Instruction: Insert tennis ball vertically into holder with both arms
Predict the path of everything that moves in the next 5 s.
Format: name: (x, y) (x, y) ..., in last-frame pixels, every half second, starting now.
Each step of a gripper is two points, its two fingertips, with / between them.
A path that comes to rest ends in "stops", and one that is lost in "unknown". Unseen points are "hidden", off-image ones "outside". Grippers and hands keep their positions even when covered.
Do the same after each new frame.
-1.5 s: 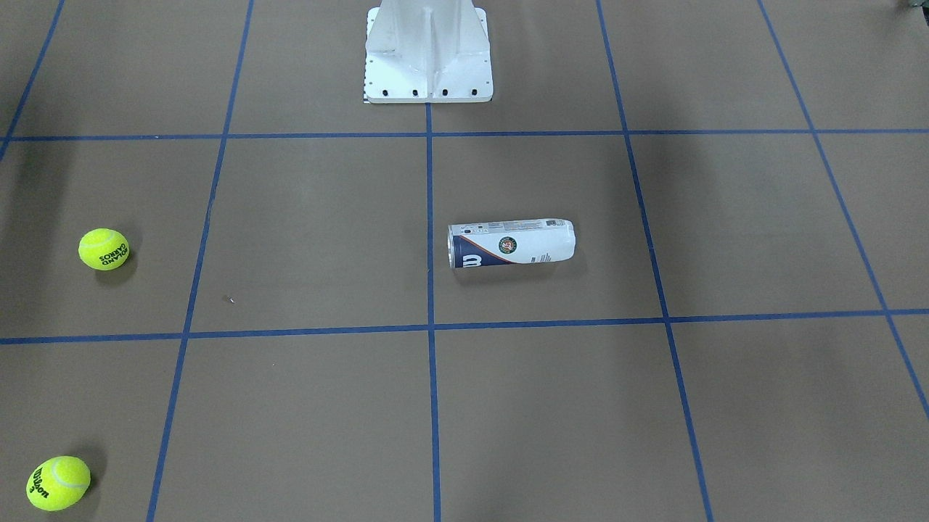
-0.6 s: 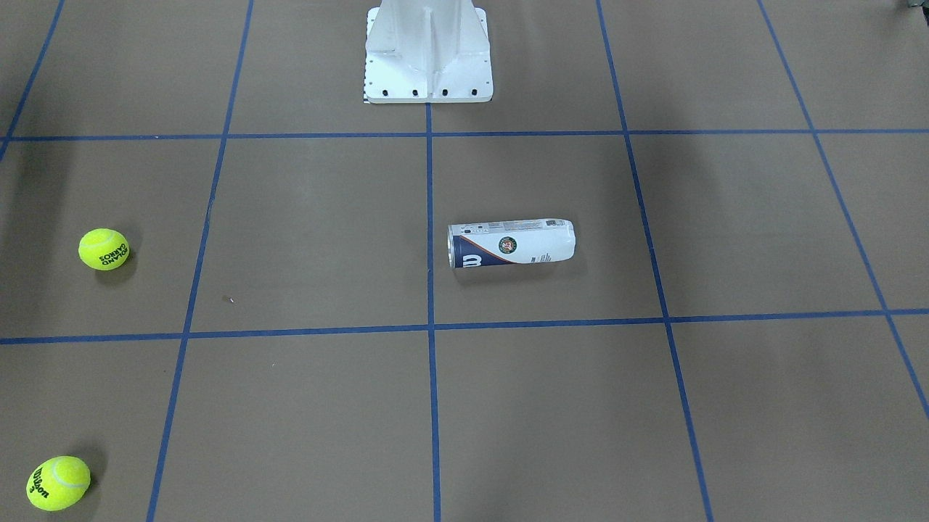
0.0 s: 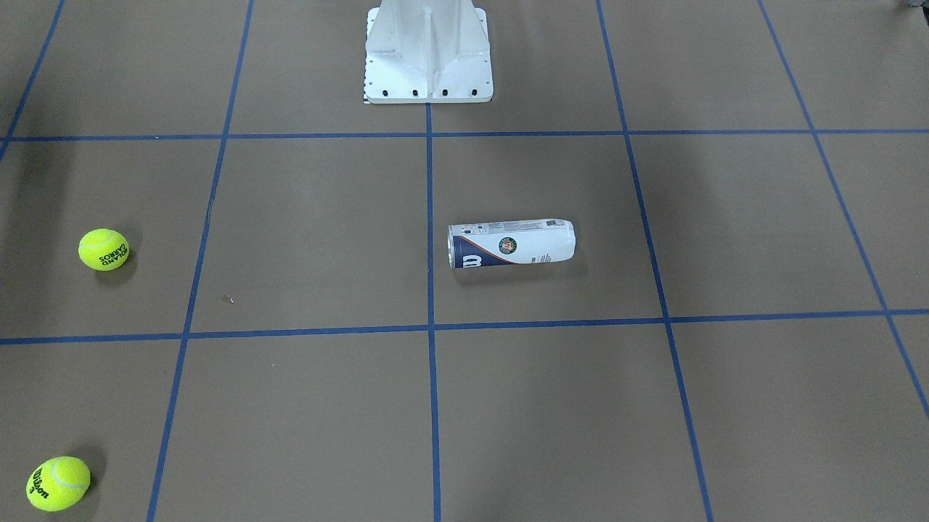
robot's left gripper: outside (858, 247)/(796, 204) (664, 249)/(624, 195) (554, 256)/(528, 201) (489, 252)/(472, 202) (456, 255)/(443, 207) (458, 267)/(449, 219) stops

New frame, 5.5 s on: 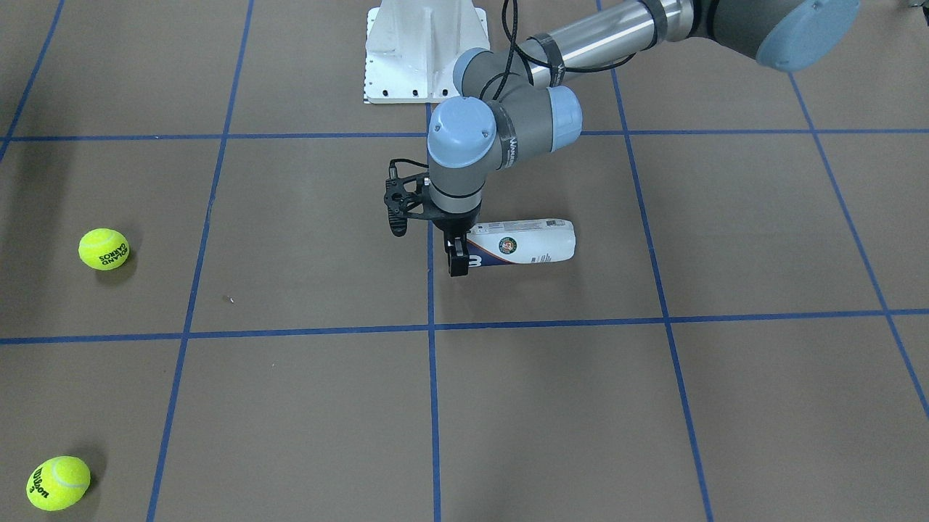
clear tennis ball can: (511, 244) (511, 244) (511, 243) (506, 241) (484, 233) (438, 218) (436, 228) (441, 235) (458, 240) (474, 245) (479, 246)
robot's left gripper: (454, 270)/(449, 226) (452, 272)/(446, 228) (451, 270)/(446, 231) (443, 267)/(439, 230) (423, 250)/(417, 212) (383, 234)/(366, 193) (386, 236)/(354, 192) (440, 254)/(400, 210) (475, 258)/(430, 215) (493, 259)/(446, 216) (498, 271)/(453, 227)

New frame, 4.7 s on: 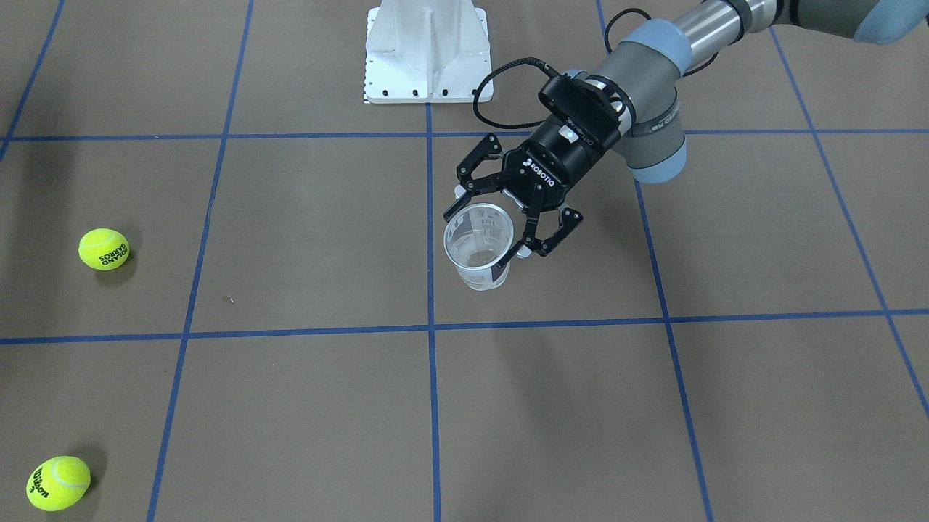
clear tennis ball can: (480, 246) (479, 246) (477, 246) (475, 244) (473, 241) (473, 235) (473, 230) stops
robot's left gripper: (496, 264)/(450, 220) (493, 268)/(450, 225) (490, 260)/(450, 216) (501, 263)/(462, 220) (487, 254)/(451, 212) (490, 244)/(454, 203) (487, 236)/(453, 196) stops

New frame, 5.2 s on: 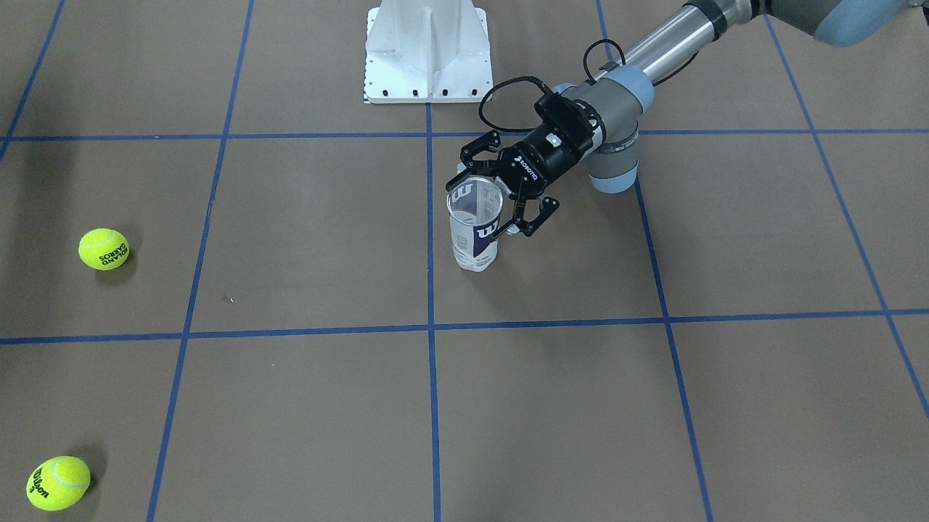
robot's left gripper: (488, 236)/(448, 189) (488, 235)/(448, 188) (489, 228)/(449, 180) (538, 197)/(497, 149) (572, 196)/(534, 152) (561, 213)/(526, 172) (550, 218)/(516, 177) (549, 219)/(515, 179) (544, 225)/(510, 185) stops
robot's right gripper: outside outside outside outside outside outside outside outside (36, 232)/outside (91, 242)/(32, 249) (113, 245)/(56, 252)

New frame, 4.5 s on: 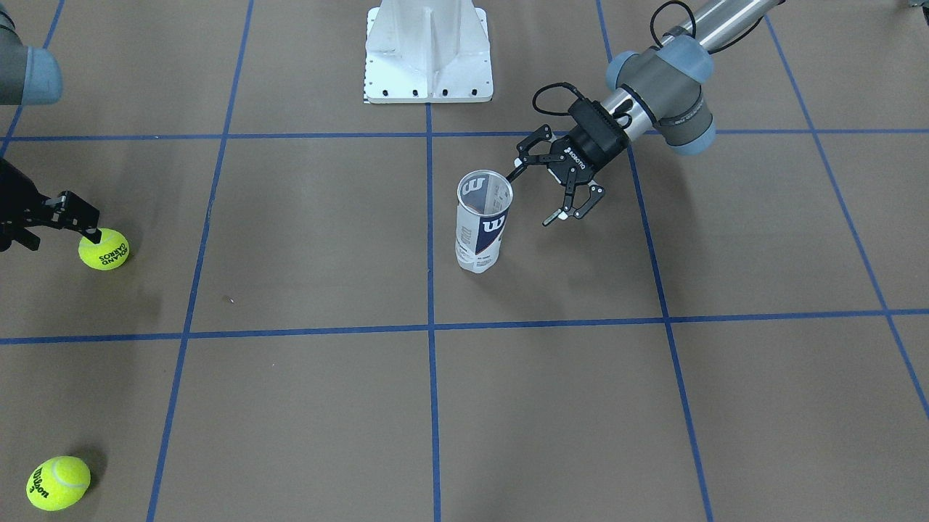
yellow tennis ball: (105, 249) (105, 250) (106, 250) (107, 251) (101, 253) (94, 256) (95, 249) (98, 243) (99, 240) (102, 236) (114, 229)
robot's left gripper: (542, 224)/(508, 184) (545, 225)/(511, 186) (546, 226)/(512, 186) (546, 226)/(513, 186) (545, 226)/(511, 186) (535, 233)/(502, 193) (520, 235)/(489, 196) (508, 240)/(476, 201) (507, 242)/(476, 203) (506, 242)/(475, 203) (496, 245)/(465, 206)
robot's right gripper: (93, 242)/(35, 249) (114, 245)/(57, 253) (120, 246)/(65, 253) (122, 253)/(82, 259) (111, 252)/(70, 260) (110, 254)/(66, 266) (113, 245)/(70, 260) (116, 237)/(73, 252) (117, 236)/(74, 252) (119, 233)/(76, 250) (128, 226)/(84, 245)

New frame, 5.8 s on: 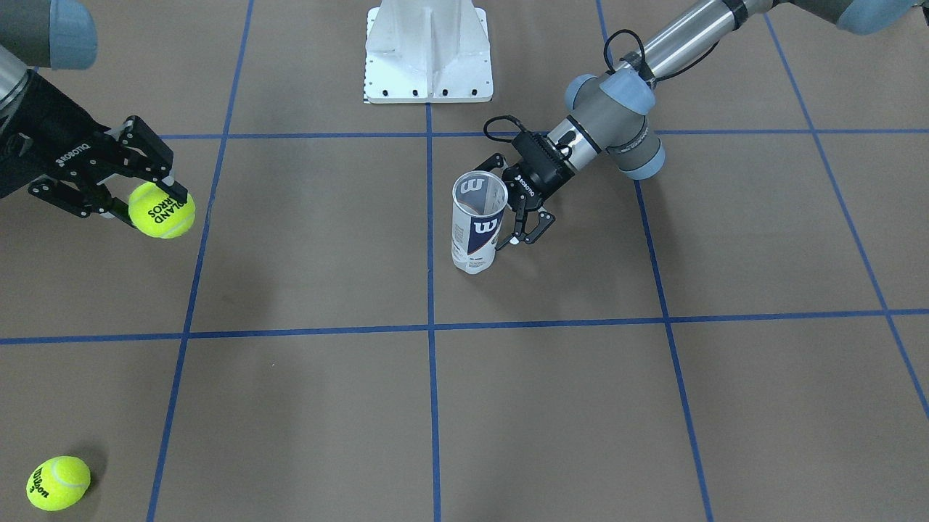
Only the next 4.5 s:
yellow tennis ball: (161, 209) (203, 195) (232, 187) (272, 177) (331, 164) (379, 161) (419, 166) (459, 172) (475, 186) (475, 197)
robot's left gripper: (495, 248)/(463, 209) (496, 251)/(464, 212) (485, 259)/(453, 221) (480, 264)/(447, 225) (480, 264)/(448, 226) (479, 264)/(449, 227) (475, 262)/(449, 232) stops
robot's right gripper: (183, 201)/(141, 224) (226, 185)/(186, 209) (253, 178)/(213, 203) (279, 168)/(239, 195) (350, 152)/(309, 179) (405, 145)/(364, 172) (440, 139)/(398, 166) (489, 157)/(446, 182) (501, 184)/(456, 206) (499, 190)/(455, 211)

